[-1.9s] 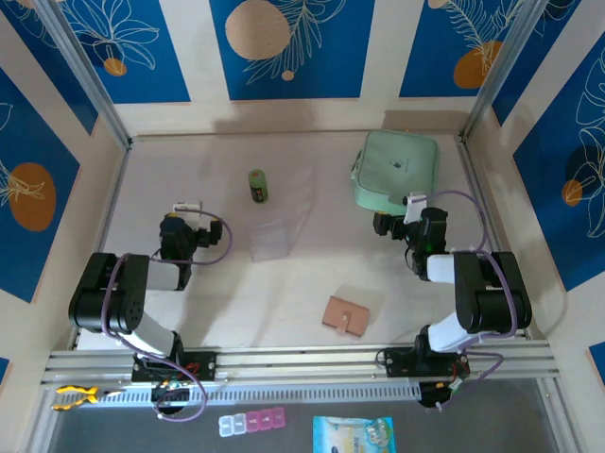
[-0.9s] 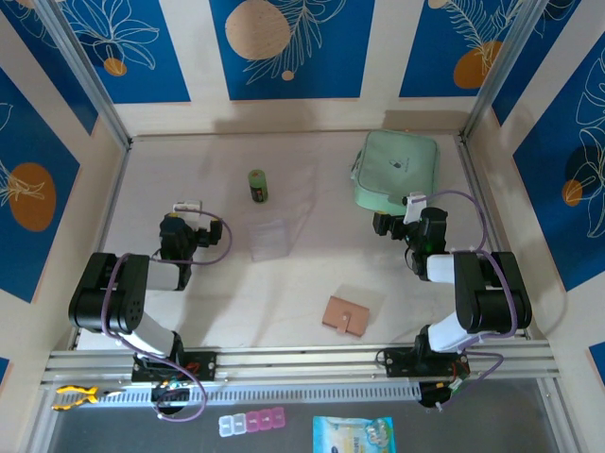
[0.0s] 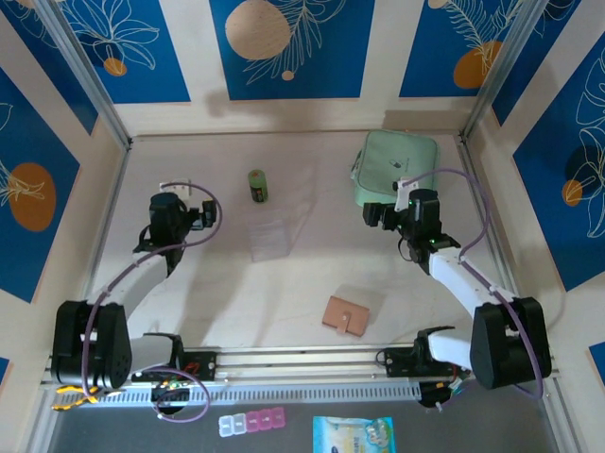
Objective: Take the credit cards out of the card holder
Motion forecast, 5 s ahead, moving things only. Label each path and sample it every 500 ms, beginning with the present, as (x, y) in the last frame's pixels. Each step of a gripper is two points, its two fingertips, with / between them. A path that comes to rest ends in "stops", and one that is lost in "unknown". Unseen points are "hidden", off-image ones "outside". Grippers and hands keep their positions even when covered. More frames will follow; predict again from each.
clear plastic box: (268, 240) (268, 240) (268, 240) (268, 240) (271, 240) (286, 241) (295, 242) stops
brown leather card holder: (346, 316) (346, 316) (346, 316) (346, 316) (346, 316) (346, 316) (346, 316) (346, 316) (346, 316) (344, 313) (335, 308)
robot's left gripper: (174, 203)/(208, 202) (190, 229)/(220, 222) (212, 241)/(239, 235) (233, 236)/(259, 229) (252, 232)/(277, 226) (269, 233)/(293, 226) (277, 236)/(301, 228) (270, 233)/(295, 225) (263, 246)/(289, 239) stops
robot's right gripper: (370, 205)/(401, 203) (350, 229)/(378, 230) (343, 256)/(370, 258) (342, 267)/(369, 270) (342, 269)/(369, 272) (341, 268)/(368, 271) (339, 269)/(365, 272) (336, 302)/(363, 304) (323, 333)/(357, 339) (330, 306)/(362, 320) (322, 293)/(353, 305)

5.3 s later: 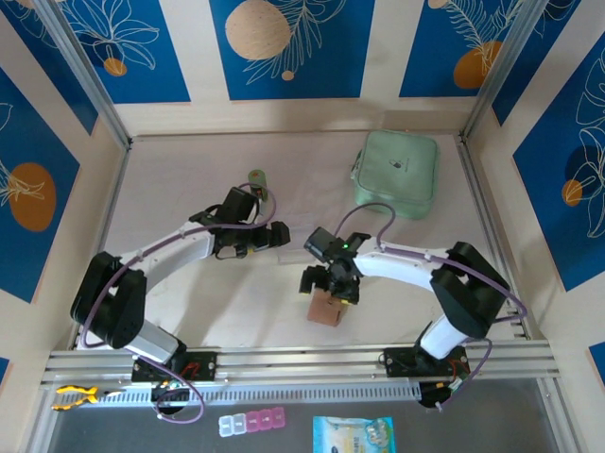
clear plastic box: (297, 243) (297, 243) (297, 243) (297, 243) (297, 243) (297, 243) (297, 239) (297, 232) stops
brown leather card holder: (327, 307) (324, 307) (321, 306) (313, 303) (303, 299) (296, 295) stops
robot's left gripper: (259, 247)/(286, 240) (251, 250)/(279, 244) (245, 260)/(272, 253) (233, 268)/(261, 261) (233, 275)/(259, 267) (235, 276)/(261, 267) (235, 276)/(261, 267) (236, 276)/(261, 267) (258, 285)/(273, 280) (280, 296)/(289, 293) (282, 294)/(289, 291)
robot's right gripper: (310, 292)/(343, 299) (313, 291)/(346, 296) (313, 294)/(341, 297) (290, 288)/(315, 288) (283, 287)/(311, 284) (286, 264)/(314, 263) (289, 255)/(316, 255) (291, 246)/(318, 248) (295, 253)/(318, 255) (307, 274)/(328, 275) (302, 287)/(317, 286)

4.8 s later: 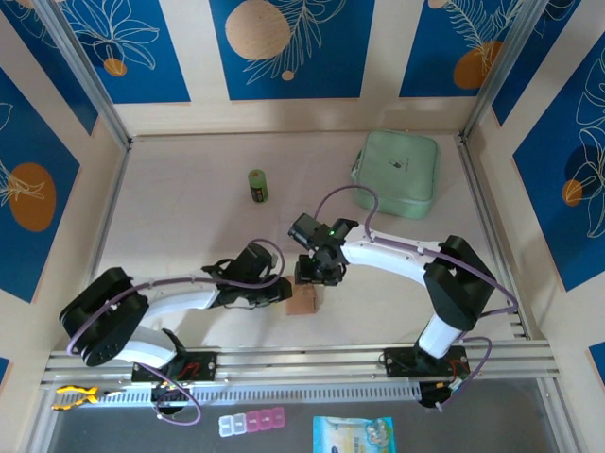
robot's left gripper: (283, 297)/(291, 294) (274, 297)/(279, 295) (273, 295)/(277, 292) (280, 293)/(283, 291) (285, 290)/(288, 288) (285, 290)/(288, 288) (285, 290)/(288, 288) (285, 290)/(288, 288) (284, 290)/(288, 288) (267, 280)/(272, 277) (259, 278)/(266, 275)
robot's right gripper: (304, 282)/(321, 282) (297, 291)/(311, 290) (299, 292)/(310, 291) (301, 292)/(307, 292) (302, 292)/(306, 292) (307, 288)/(314, 288) (314, 290)/(321, 290) (318, 293)/(324, 293) (318, 292)/(320, 292) (318, 283)/(320, 283) (300, 278)/(302, 277)

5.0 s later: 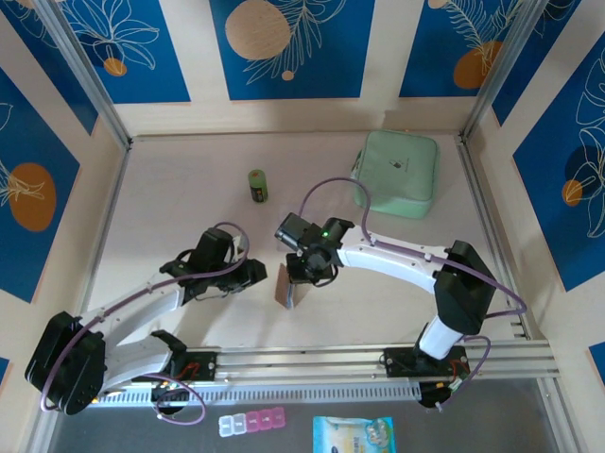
brown leather card holder: (291, 288) (291, 293) (295, 294) (299, 295) stops
robot's left gripper: (259, 278)/(266, 275) (263, 284)/(269, 280) (271, 293)/(273, 292) (273, 297)/(273, 297) (274, 298)/(274, 298) (274, 298)/(274, 298) (274, 298)/(274, 298) (274, 298)/(275, 298) (274, 298)/(275, 298) stops
robot's right gripper: (301, 278)/(303, 277) (307, 281)/(309, 281) (331, 289)/(333, 288) (335, 295)/(342, 293) (336, 296)/(348, 292) (322, 280)/(335, 277) (293, 286)/(307, 285) (312, 292)/(333, 290) (311, 296)/(339, 293) stops

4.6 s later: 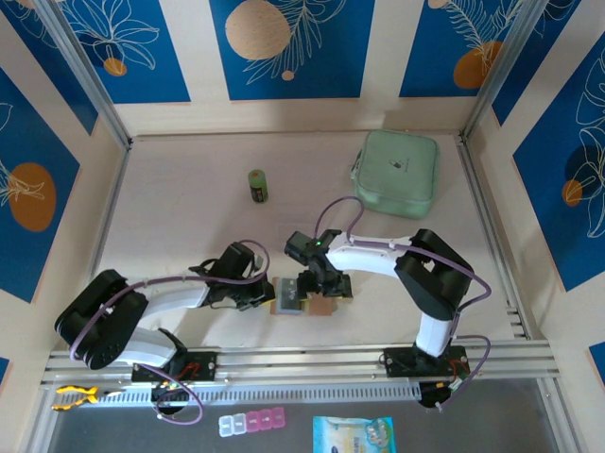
robot's right gripper: (311, 297)/(341, 295) (312, 298)/(341, 295) (312, 298)/(340, 294) (308, 290)/(333, 288) (299, 292)/(313, 293) (296, 292)/(306, 293) (296, 294)/(305, 295) (295, 295)/(302, 295) (299, 295)/(306, 296) stops

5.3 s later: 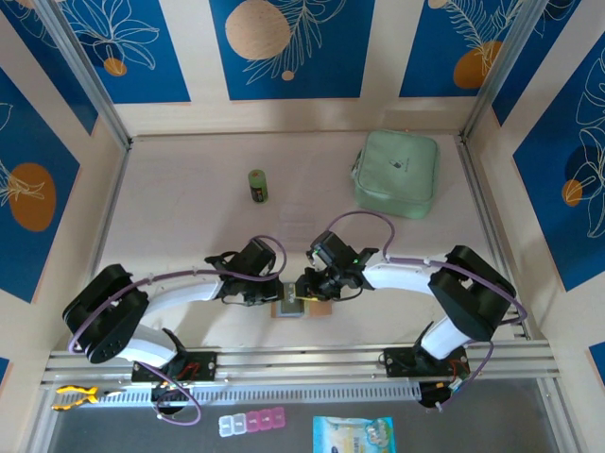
robot's right gripper: (298, 294)/(304, 295) (298, 296)/(303, 297) (299, 297)/(302, 298) (299, 295)/(305, 296) (297, 295)/(304, 296) (296, 295)/(302, 296) (300, 295)/(306, 296) (301, 292)/(308, 293) (307, 291)/(315, 293) (310, 294)/(318, 296) (306, 291)/(312, 293)

